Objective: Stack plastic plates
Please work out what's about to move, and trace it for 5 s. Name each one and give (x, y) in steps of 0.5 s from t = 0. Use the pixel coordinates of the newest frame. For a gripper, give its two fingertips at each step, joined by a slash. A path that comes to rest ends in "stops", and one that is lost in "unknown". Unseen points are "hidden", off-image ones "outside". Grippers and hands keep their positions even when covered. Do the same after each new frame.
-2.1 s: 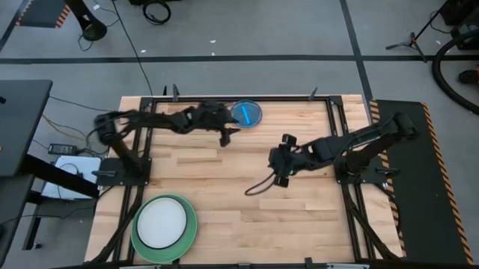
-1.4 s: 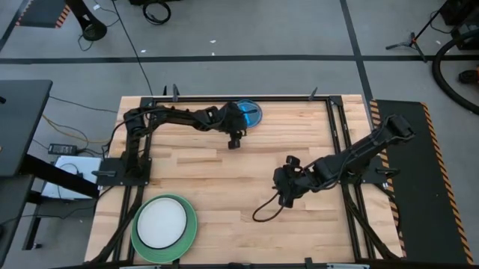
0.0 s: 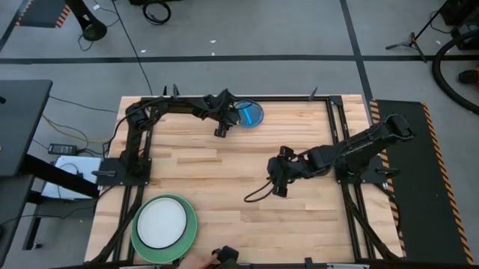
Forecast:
small translucent blue plate: (249, 114) (236, 121) (233, 124) (233, 122) (232, 122) (219, 145) (188, 189) (163, 220) (154, 223) (157, 222) (160, 220)
robot's left gripper: (234, 120)/(232, 127) (225, 130)/(223, 137) (230, 131)/(228, 138) (227, 135)/(226, 141) (229, 138)/(229, 139) (220, 157)/(220, 157) (189, 207)/(189, 207) (160, 251)/(160, 252) (161, 236)/(162, 237) (169, 233)/(170, 233) (168, 235)/(168, 236)
robot's right gripper: (268, 178)/(270, 168) (267, 178)/(269, 167) (267, 180)/(269, 170) (269, 187)/(270, 176) (268, 186)/(270, 176) (267, 189)/(269, 178) (257, 184)/(259, 174) (242, 205)/(241, 194) (247, 218)/(244, 207) (250, 223)/(247, 212) (251, 223)/(248, 212)

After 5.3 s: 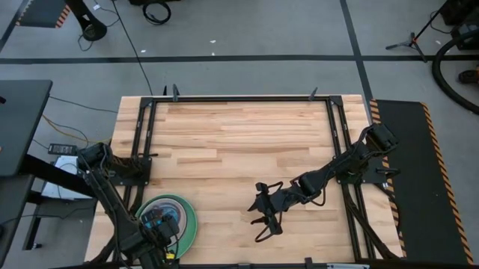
robot's left gripper: (168, 236)/(168, 238) (168, 237)/(170, 241) (167, 211)/(168, 217) (175, 178)/(177, 184) (194, 161)/(195, 163) (206, 141)/(206, 141) (202, 124)/(202, 124) (186, 130)/(186, 130) (171, 134)/(171, 134) (175, 143)/(175, 143) (185, 152)/(185, 152)
robot's right gripper: (251, 223)/(248, 212) (251, 223)/(248, 212) (234, 203)/(232, 191) (225, 172)/(224, 160) (231, 148)/(231, 137) (261, 131)/(264, 122) (280, 122)/(282, 117) (280, 129)/(280, 129) (286, 129)/(286, 129) (295, 132)/(295, 132) (295, 135)/(295, 135)

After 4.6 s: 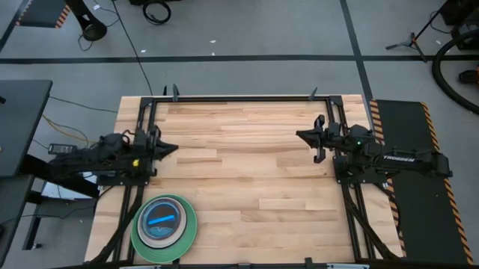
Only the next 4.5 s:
robot's left gripper: (178, 146)/(178, 146) (185, 153)/(185, 153) (185, 158)/(185, 158) (186, 158)/(186, 158) (187, 165)/(187, 165) stops
robot's right gripper: (296, 132)/(296, 132) (294, 136)/(294, 135) (298, 136)/(298, 136) (295, 147)/(295, 147) stops

